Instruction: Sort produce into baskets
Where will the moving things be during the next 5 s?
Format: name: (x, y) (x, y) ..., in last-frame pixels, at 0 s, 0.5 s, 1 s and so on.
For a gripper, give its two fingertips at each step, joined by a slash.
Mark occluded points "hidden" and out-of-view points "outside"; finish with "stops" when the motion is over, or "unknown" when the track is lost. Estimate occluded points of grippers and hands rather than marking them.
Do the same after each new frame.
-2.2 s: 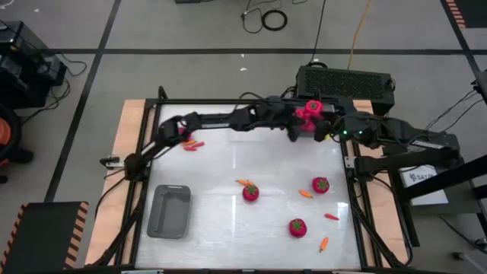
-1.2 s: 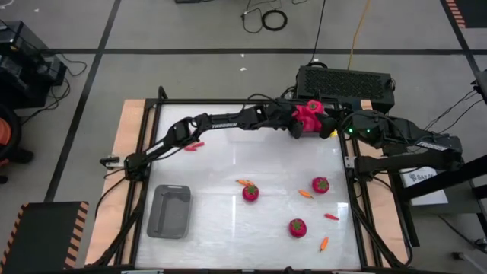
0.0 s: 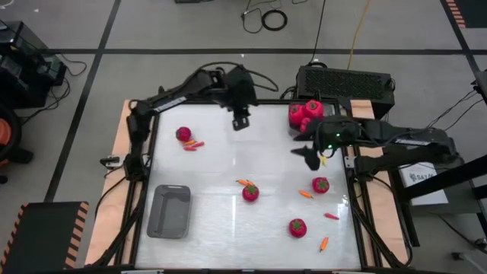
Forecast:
red tomato: (250, 193) (250, 193) (250, 193) (250, 193) (250, 193) (250, 188) (245, 158) (246, 122) (250, 118) (251, 122) (252, 124)
robot's left gripper: (247, 108)/(249, 115) (215, 117)/(216, 124) (195, 135)/(195, 147) (193, 139)/(194, 155) (195, 139)/(196, 156) (196, 137)/(197, 153) (186, 145)/(191, 158) (190, 149)/(197, 162) (191, 146)/(199, 158) stops
robot's right gripper: (290, 152)/(293, 141) (268, 169)/(267, 156) (260, 192)/(258, 177) (250, 201)/(245, 182) (251, 204)/(247, 185) (251, 199)/(249, 186) (244, 169)/(242, 155) (244, 121)/(250, 110) (243, 124)/(250, 115) (243, 127)/(251, 117) (246, 121)/(255, 110)

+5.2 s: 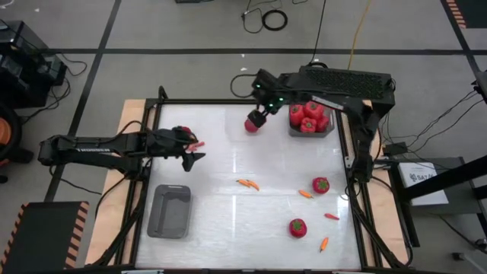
red tomato: (320, 185) (320, 185) (320, 185) (320, 185) (318, 185) (317, 186) (297, 160) (272, 128) (248, 111) (238, 115) (238, 119)
robot's left gripper: (199, 142)/(205, 154) (210, 135)/(215, 148) (218, 138)/(221, 151) (220, 138)/(222, 151) (220, 138)/(222, 151) (220, 138)/(222, 151) (220, 138)/(222, 151) (212, 143)/(217, 154) (188, 125)/(200, 133) (175, 121)/(190, 123) (177, 121)/(191, 127)
robot's right gripper: (254, 121)/(265, 111) (285, 146)/(300, 135) (307, 172)/(325, 170) (312, 182)/(331, 182) (309, 185)/(326, 186) (310, 186)/(325, 186) (297, 167)/(311, 167) (268, 125)/(281, 121) (240, 115)/(250, 107) (230, 120)/(237, 109) (232, 121)/(241, 109)

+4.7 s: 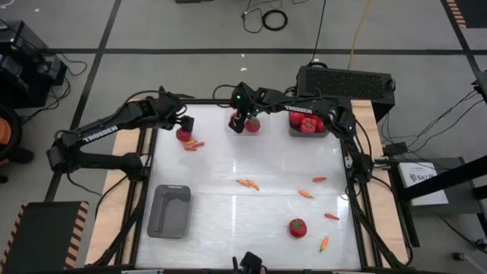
red tomato: (183, 134) (183, 134) (182, 135) (181, 135) (180, 136) (201, 132) (222, 128) (240, 125) (244, 128) stops
robot's left gripper: (175, 120)/(189, 123) (180, 124)/(193, 130) (176, 124)/(189, 132) (174, 131)/(185, 140) (175, 133)/(185, 142) (178, 126)/(187, 134) (217, 118)/(223, 129) (238, 122)/(244, 132) (238, 122)/(245, 135) (239, 113)/(246, 127) (218, 108)/(226, 124)
robot's right gripper: (231, 122)/(239, 110) (238, 124)/(248, 112) (247, 138)/(256, 125) (246, 138)/(255, 125) (246, 137)/(255, 123) (251, 129)/(263, 116) (272, 134)/(288, 123) (294, 162)/(312, 152) (305, 170)/(323, 160) (294, 181)/(308, 168) (290, 206)/(309, 199)

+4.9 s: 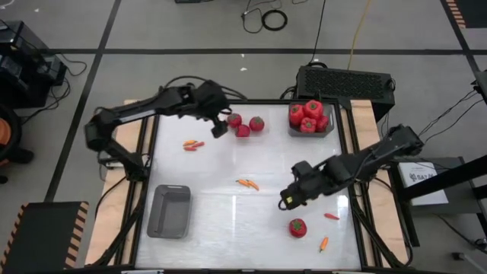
red tomato: (298, 228) (298, 228) hidden hidden hidden (256, 126) (252, 114) (248, 110) (247, 116) (250, 119) (250, 120)
robot's left gripper: (221, 107)/(229, 124) (215, 116)/(222, 132) (218, 117)/(223, 134) (217, 118)/(223, 134) (202, 122)/(208, 138) (200, 139)/(207, 152) (207, 148)/(215, 160) (207, 147)/(215, 158) (206, 146)/(215, 158) (200, 144)/(209, 157) (192, 133)/(200, 147)
robot's right gripper: (290, 201)/(307, 193) (286, 222)/(306, 219) (287, 231)/(306, 226) (287, 234)/(305, 227) (284, 225)/(298, 219) (262, 158)/(275, 153) (242, 112)/(254, 109) (242, 114)/(254, 112) (241, 119)/(254, 115) (241, 115)/(256, 110) (250, 141)/(263, 130)

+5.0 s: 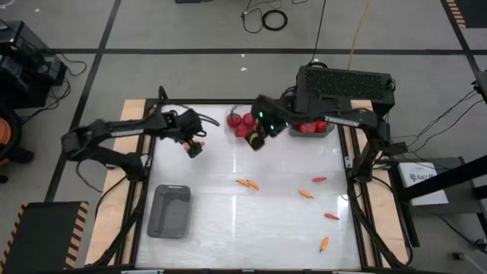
red chili pepper: (198, 145) hidden hidden hidden hidden hidden hidden hidden hidden hidden (173, 211)
robot's left gripper: (192, 133)/(200, 147) (198, 139)/(204, 150) (201, 143)/(205, 150) (205, 142)/(205, 143) (204, 138)/(205, 139) (192, 163)/(192, 164) (174, 193)/(175, 193) (173, 205)/(174, 205) (173, 206)/(175, 209) (173, 200)/(178, 209) (179, 182)/(183, 192)
robot's right gripper: (250, 141)/(263, 130) (262, 160)/(278, 148) (261, 162)/(278, 150) (260, 170)/(276, 157) (257, 182)/(272, 168) (257, 191)/(265, 173) (252, 187)/(259, 170) (254, 188)/(262, 172) (252, 189)/(259, 174) (256, 186)/(259, 182) (243, 189)/(243, 188)

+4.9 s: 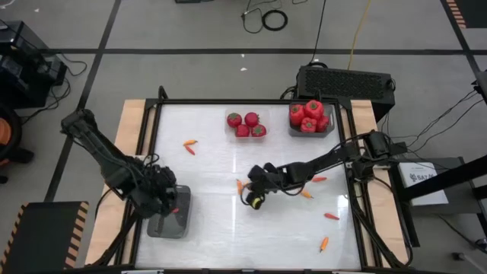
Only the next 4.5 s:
orange chili pepper: hidden (214, 186) (192, 196) (171, 199) (174, 205) (183, 211) stops
robot's left gripper: (178, 187)/(182, 196) (179, 156)/(183, 166) (182, 147)/(185, 156) (181, 141)/(185, 149) (181, 141)/(185, 149) (181, 141)/(185, 149) (181, 141)/(185, 149) (188, 146)/(192, 154) (195, 153)/(199, 161) (209, 164)/(212, 171)
robot's right gripper: (248, 189)/(249, 188) (220, 188)/(220, 187) (197, 196)/(197, 196) (169, 203)/(169, 202) (178, 204)/(178, 202) (181, 203)/(183, 195) (237, 187)/(241, 177) (279, 199)/(283, 190) (315, 210)/(321, 202) (327, 215)/(333, 207)

